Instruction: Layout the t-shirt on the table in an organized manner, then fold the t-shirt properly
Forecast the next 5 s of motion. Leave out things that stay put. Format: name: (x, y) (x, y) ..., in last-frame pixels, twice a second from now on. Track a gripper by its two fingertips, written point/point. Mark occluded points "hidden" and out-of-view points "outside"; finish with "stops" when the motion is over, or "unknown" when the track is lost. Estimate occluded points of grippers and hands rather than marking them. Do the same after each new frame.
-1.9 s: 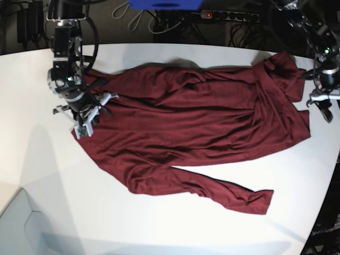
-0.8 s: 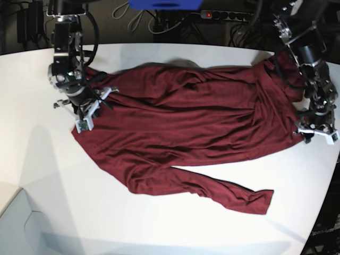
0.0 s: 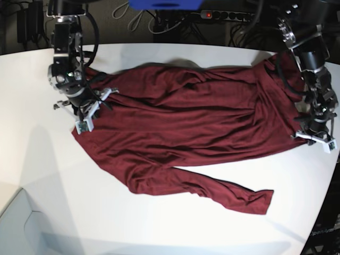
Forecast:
dark red long-sleeve shirt: (195, 125) (203, 130) (202, 134) (201, 136) (200, 136) (198, 134) stops
robot's left gripper: (308, 145)/(308, 146) (322, 196)/(321, 197) (298, 239)/(297, 239) (303, 243)/(302, 244) (300, 234)/(299, 234) (299, 219)/(298, 219) (298, 230)/(297, 231) (295, 213)/(294, 213) (298, 201)/(297, 201) stops
robot's right gripper: (97, 118)/(97, 118) (97, 119)/(96, 119) (91, 127)/(90, 127) (90, 162)/(82, 163) (108, 167)/(101, 167) (88, 166)/(81, 166) (76, 169)/(70, 168) (114, 172)/(101, 174) (128, 174)/(112, 177) (128, 170)/(109, 173) (114, 171)/(113, 171)

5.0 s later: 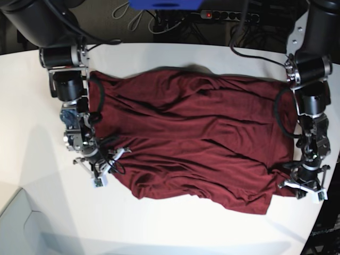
dark red long-sleeve shirt: (197, 134) (192, 138) (187, 142) (182, 146) (179, 145) stops
robot's left gripper: (298, 199)/(297, 200) (296, 205)/(295, 206) (286, 218)/(285, 218) (291, 235)/(285, 238) (307, 221)/(294, 230) (304, 198)/(291, 207) (290, 148)/(274, 153) (281, 109)/(266, 115) (273, 117)/(256, 120) (271, 115)/(254, 118) (267, 112)/(256, 113)
robot's right gripper: (114, 171)/(113, 171) (75, 187)/(74, 187) (74, 185)/(73, 185) (75, 184)/(74, 184) (74, 179)/(73, 179) (77, 173)/(71, 173) (60, 164)/(44, 161) (73, 129)/(56, 126) (75, 120)/(58, 117) stops

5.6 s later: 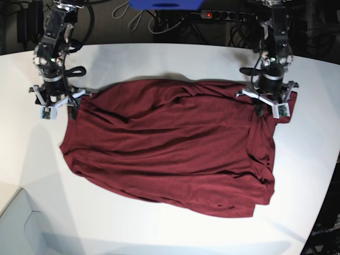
dark red long-sleeve shirt: (177, 145) (177, 145) (179, 145) (183, 143) (189, 140) (189, 140) (187, 139) (177, 137) (173, 136) stops
robot's left gripper: (267, 114)/(256, 116) (265, 113)/(256, 114) (284, 125)/(284, 125) (327, 129)/(327, 129) (323, 106)/(323, 106) (318, 101)/(318, 101) (318, 101)/(318, 101) (322, 107)/(322, 107) (323, 104)/(323, 104) (276, 137)/(261, 145) (255, 140)/(240, 147)
robot's right gripper: (74, 120)/(57, 118) (74, 119)/(57, 117) (74, 117)/(57, 114) (74, 113)/(57, 111) (101, 106)/(82, 108) (110, 95)/(92, 97) (102, 98)/(90, 99) (63, 101)/(61, 101) (57, 106)/(56, 106) (61, 105)/(60, 105) (62, 106)/(61, 106)

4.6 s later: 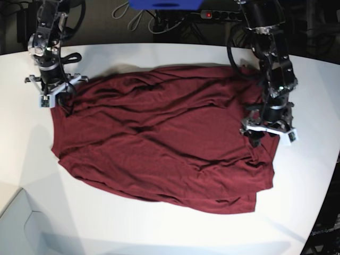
robot's left gripper: (268, 139)/(253, 147) (255, 139)/(239, 146) (251, 144)/(251, 144) (272, 144)/(271, 144) (257, 141)/(244, 147) (250, 136)/(245, 139) (283, 143)/(283, 143) (301, 142)/(301, 142) (302, 131)/(290, 142) (299, 129)/(284, 140) (280, 133)/(265, 142)
robot's right gripper: (62, 105)/(61, 105) (62, 106)/(61, 106) (63, 109)/(62, 109) (64, 109)/(63, 109) (65, 109)/(64, 109) (65, 109)/(64, 109) (65, 109)/(64, 109) (65, 109)/(64, 109) (66, 109)/(62, 109) (68, 109)/(56, 109) (95, 108)/(82, 109)

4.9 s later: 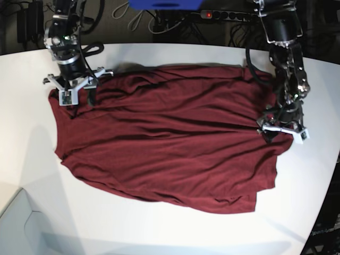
dark red long-sleeve shirt: (177, 135) (174, 138) (173, 141) (172, 142) (172, 142) (172, 142) (172, 142) (174, 140) stops
robot's left gripper: (280, 131)/(265, 140) (282, 149)/(266, 157) (293, 178)/(277, 187) (273, 131)/(254, 138) (270, 91)/(251, 96) (255, 92)/(243, 94) (256, 89)/(255, 90) (291, 88)/(290, 88) (300, 68)/(299, 68) (328, 69)/(327, 69) (331, 83)/(330, 83)
robot's right gripper: (93, 107)/(80, 108) (100, 109)/(88, 110) (81, 128)/(69, 129) (81, 123)/(69, 124) (87, 120)/(74, 121) (88, 116)/(75, 117) (87, 117)/(75, 118) (91, 111)/(79, 112) (85, 112)/(73, 113) (85, 115)/(73, 116) (84, 115)/(72, 116)

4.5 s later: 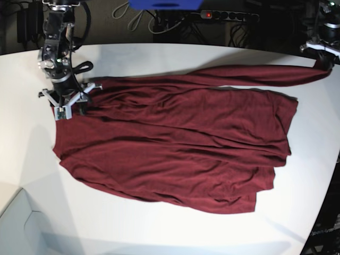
dark red long-sleeve shirt: (175, 139) (175, 138) (175, 138) (175, 137) (175, 137) (175, 137) (176, 137) (182, 134) stops
robot's left gripper: (328, 69)/(327, 69) (331, 83)/(330, 83) (327, 104)/(326, 104) (306, 89)/(304, 89) (332, 82)/(322, 85) (294, 122)/(283, 123) (294, 115)/(284, 116) (310, 102)/(300, 104) (313, 137)/(301, 139) (265, 181)/(253, 182) (257, 177)/(248, 181)
robot's right gripper: (85, 115)/(73, 116) (84, 115)/(72, 116) (80, 115)/(68, 115) (80, 115)/(68, 115) (79, 114)/(67, 114) (79, 114)/(67, 114) (67, 115)/(55, 114) (69, 110)/(57, 110) (65, 130)/(53, 130) (82, 150)/(70, 151) (85, 159)/(74, 160)

